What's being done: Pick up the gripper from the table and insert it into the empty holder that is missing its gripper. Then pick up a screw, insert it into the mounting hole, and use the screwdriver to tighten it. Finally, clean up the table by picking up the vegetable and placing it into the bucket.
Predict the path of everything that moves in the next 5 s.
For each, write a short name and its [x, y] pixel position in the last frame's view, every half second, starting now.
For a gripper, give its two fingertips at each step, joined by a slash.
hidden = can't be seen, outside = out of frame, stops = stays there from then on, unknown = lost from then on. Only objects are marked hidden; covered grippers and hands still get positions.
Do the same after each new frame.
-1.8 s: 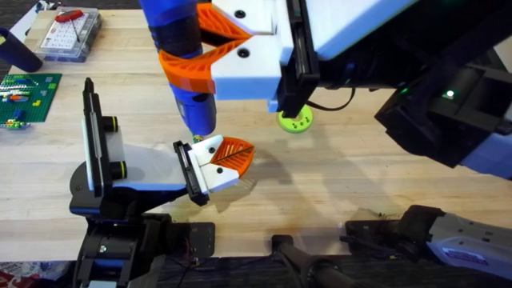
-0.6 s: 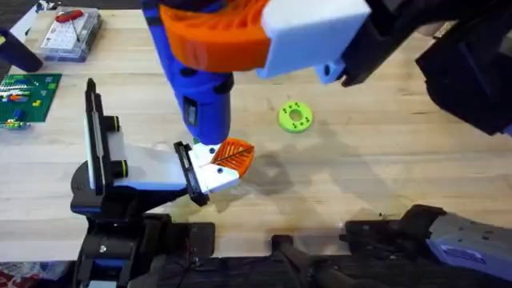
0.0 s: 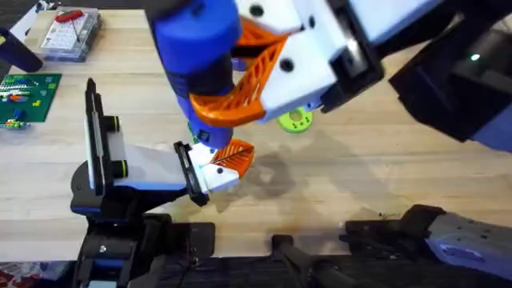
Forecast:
blue electric screwdriver: [198, 68] [185, 101] [185, 99] [183, 96] [183, 95] [183, 95] [183, 95] [183, 95] [183, 94] [181, 91] [242, 79]
robot's right gripper: [180, 81]/[180, 79] [175, 114]/[175, 113] [174, 113]/[174, 112] [173, 108]/[172, 107] [173, 107]/[173, 106] [173, 106]/[172, 105] [173, 106]/[172, 105] [172, 105]/[172, 104] [172, 105]/[172, 104] [171, 102]/[171, 101] [159, 21]/[158, 20]

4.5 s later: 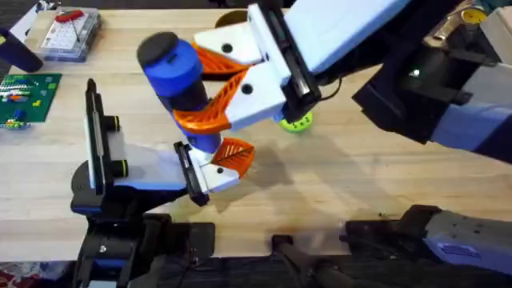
blue electric screwdriver: [181, 91] [242, 79] [304, 67] [366, 55] [367, 74] [358, 92] [355, 98] stops
robot's left gripper: [257, 151]/[257, 151] [257, 151]/[257, 151] [257, 151]/[257, 151] [257, 151]/[257, 151] [257, 151]/[257, 151] [257, 151]/[257, 151] [257, 151]/[257, 151] [253, 143]/[261, 159] [245, 124]/[267, 167] [207, 103]/[245, 129] [178, 103]/[219, 105]
robot's right gripper: [171, 102]/[171, 101] [159, 21]/[158, 20] outside [348, 46]/[348, 45] [352, 66]/[352, 65] [345, 87]/[345, 86] [341, 94]/[342, 94] [341, 97]/[342, 91] [339, 107]/[343, 79] [353, 69]/[380, 35] [395, 29]/outside

